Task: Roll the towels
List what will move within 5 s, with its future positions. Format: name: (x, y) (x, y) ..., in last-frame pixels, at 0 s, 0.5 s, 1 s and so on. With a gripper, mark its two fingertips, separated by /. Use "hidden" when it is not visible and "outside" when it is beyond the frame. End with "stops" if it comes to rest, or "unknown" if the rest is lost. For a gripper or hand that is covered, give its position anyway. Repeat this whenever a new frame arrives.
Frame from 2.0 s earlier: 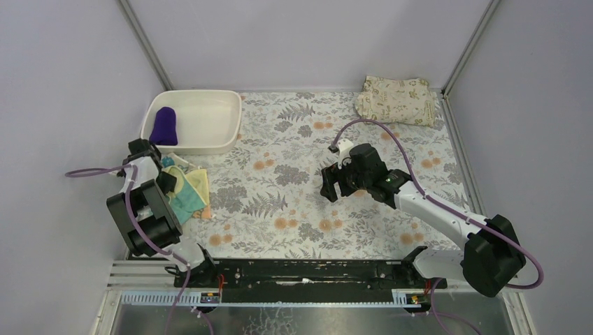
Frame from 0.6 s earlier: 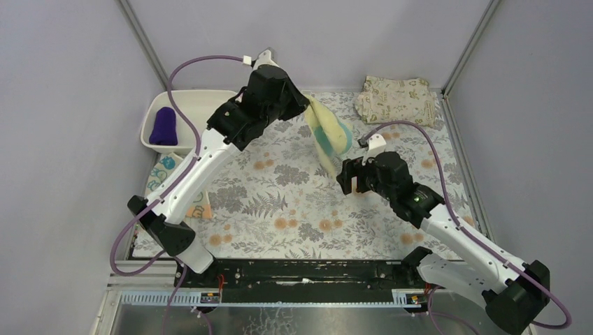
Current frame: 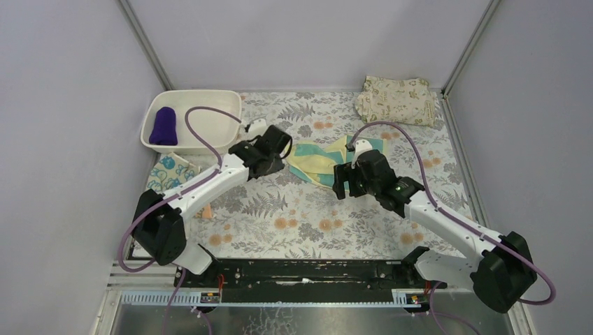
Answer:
yellow and teal towel: (336, 163) (337, 163) (339, 165) (333, 167) (322, 170) (318, 177) (319, 184) stops
robot's left gripper: (268, 166)/(275, 164) (262, 155)/(282, 150) (282, 144)/(290, 145) (282, 149)/(287, 148) (251, 183)/(255, 181) (247, 212)/(254, 208) (236, 195)/(253, 187) (240, 161)/(255, 159) (242, 160)/(251, 160) (246, 159)/(254, 159) (249, 161)/(254, 161)
robot's right gripper: (334, 187)/(355, 181) (345, 185)/(366, 184) (354, 183)/(374, 188) (355, 183)/(373, 190) (357, 181)/(374, 190) (361, 189)/(380, 197) (367, 200)/(388, 209) (368, 162)/(387, 166) (367, 167)/(386, 171) stops

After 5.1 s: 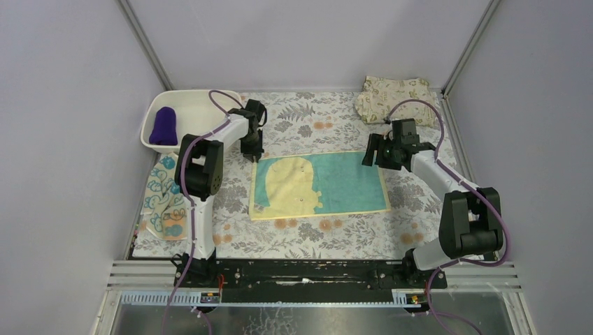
yellow and teal towel: (319, 184) (319, 184) (319, 184) (319, 184) (319, 184) (319, 181) (319, 171) (319, 170) (318, 180) (317, 183) (318, 184)
robot's left gripper: (250, 161)/(253, 161) (251, 160)/(253, 160) (251, 160)/(252, 160) (250, 160)/(252, 160) (250, 159)/(252, 159) (248, 157)/(249, 157) (251, 139)/(252, 139) (246, 142)/(248, 142) (245, 160)/(246, 160) (245, 184)/(247, 184) (246, 193)/(248, 192)
robot's right gripper: (363, 162)/(381, 165) (365, 139)/(379, 137) (372, 147)/(379, 144) (371, 153)/(377, 150) (372, 154)/(376, 151) (375, 151)/(375, 151) (380, 138)/(380, 138) (384, 138)/(384, 138) (386, 160)/(386, 160) (388, 179)/(388, 179) (387, 190)/(387, 190)

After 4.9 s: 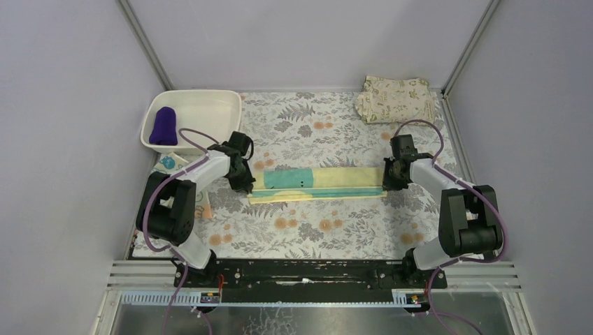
robot's left gripper: (246, 191)/(248, 191) (246, 191)/(247, 190) (246, 197)/(248, 196) (237, 203)/(249, 197) (239, 194)/(252, 186) (254, 179)/(258, 177) (248, 177)/(256, 172) (239, 167)/(258, 158) (225, 175)/(251, 164) (224, 181)/(250, 170) (228, 185)/(254, 174)
robot's right gripper: (387, 188)/(387, 188) (387, 189)/(387, 189) (388, 189)/(388, 189) (389, 188)/(398, 190) (382, 181)/(395, 184) (369, 168)/(379, 171) (371, 162)/(381, 167) (373, 173)/(385, 175) (371, 178)/(381, 179) (372, 179)/(374, 179) (398, 174)/(398, 174)

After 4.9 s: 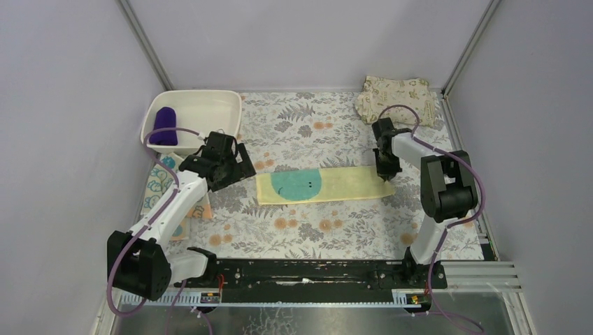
yellow and teal towel: (324, 185) (338, 181) (326, 183) (318, 184) stops
robot's left gripper: (226, 184)/(252, 173) (237, 189)/(262, 178) (252, 195)/(274, 182) (268, 194)/(279, 187) (278, 194)/(282, 191) (281, 194)/(284, 191) (281, 194)/(284, 192) (280, 194)/(284, 191) (276, 194)/(282, 190) (272, 193)/(282, 187) (274, 191)/(284, 183)
robot's right gripper: (388, 179)/(388, 179) (394, 163)/(394, 163) (337, 166)/(337, 166) (306, 172)/(306, 172) (292, 178)/(292, 178) (290, 183)/(290, 183) (283, 182)/(290, 181) (289, 177)/(298, 175) (314, 178)/(323, 176) (330, 176)/(341, 176) (338, 172)/(351, 173)

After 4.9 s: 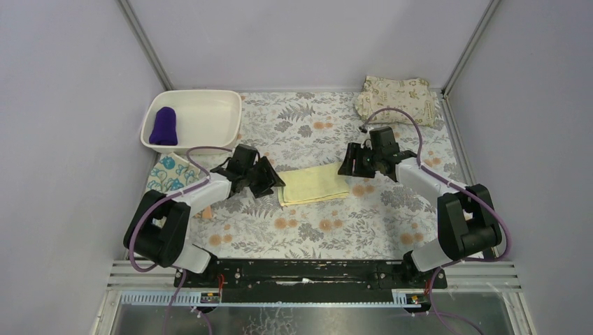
yellow and teal towel: (313, 184) (313, 184) (313, 184) (313, 185) (313, 185) (312, 185) (311, 185) (311, 185) (307, 186) (299, 186) (296, 185)
robot's left gripper: (273, 190)/(284, 183) (279, 194)/(283, 191) (276, 195)/(280, 192) (277, 197)/(283, 193) (277, 182)/(287, 177) (287, 192)/(294, 188) (284, 183)/(293, 177) (282, 179)/(289, 174) (287, 164)/(298, 159) (289, 155)/(308, 153) (271, 164)/(287, 159)
robot's right gripper: (338, 172)/(351, 174) (338, 175)/(350, 177) (337, 177)/(349, 178) (335, 178)/(347, 179) (326, 172)/(336, 174) (333, 183)/(338, 188) (332, 166)/(336, 171) (327, 162)/(330, 168) (328, 179)/(334, 184) (310, 210)/(320, 210) (320, 196)/(328, 193)

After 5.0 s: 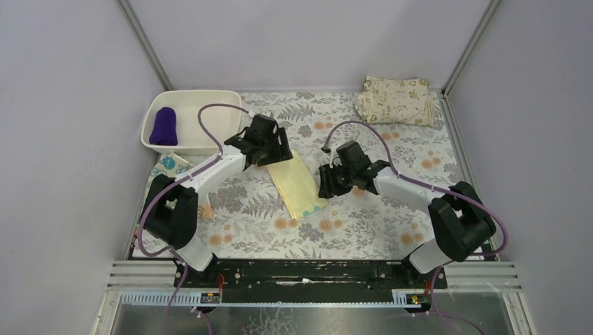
robot's left gripper: (273, 160)/(289, 155) (271, 173)/(284, 169) (276, 161)/(295, 157) (269, 182)/(284, 176) (277, 206)/(285, 203) (271, 201)/(283, 197) (252, 208)/(267, 198) (248, 212)/(265, 199) (248, 216)/(267, 200) (255, 218)/(272, 201) (262, 215)/(276, 201)
robot's right gripper: (319, 195)/(328, 192) (317, 204)/(324, 202) (302, 212)/(311, 208) (298, 205)/(306, 197) (298, 214)/(305, 206) (298, 214)/(305, 204) (292, 216)/(298, 205) (292, 218)/(296, 209) (289, 213)/(289, 213) (287, 214)/(287, 214) (285, 215)/(285, 215)

